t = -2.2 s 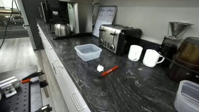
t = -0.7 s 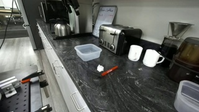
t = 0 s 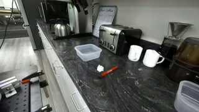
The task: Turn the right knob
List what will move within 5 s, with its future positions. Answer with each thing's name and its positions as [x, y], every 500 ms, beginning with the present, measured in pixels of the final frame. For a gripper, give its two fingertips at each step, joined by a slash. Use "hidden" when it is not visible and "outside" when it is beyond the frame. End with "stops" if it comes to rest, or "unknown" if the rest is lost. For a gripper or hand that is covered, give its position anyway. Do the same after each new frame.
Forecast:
gripper: [87, 14]/[80, 12] [95, 10]/[88, 8] [100, 17]/[93, 14] [107, 19]/[99, 18] [109, 19]/[101, 18] [101, 28]/[96, 28] [97, 35]/[96, 35] [102, 32]/[102, 32] [106, 36]/[106, 36] [104, 42]/[104, 42] [108, 42]/[108, 42]

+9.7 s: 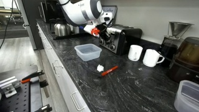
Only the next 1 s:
gripper: [108, 44]/[108, 44] [107, 39]/[107, 39] [105, 39]/[105, 39]

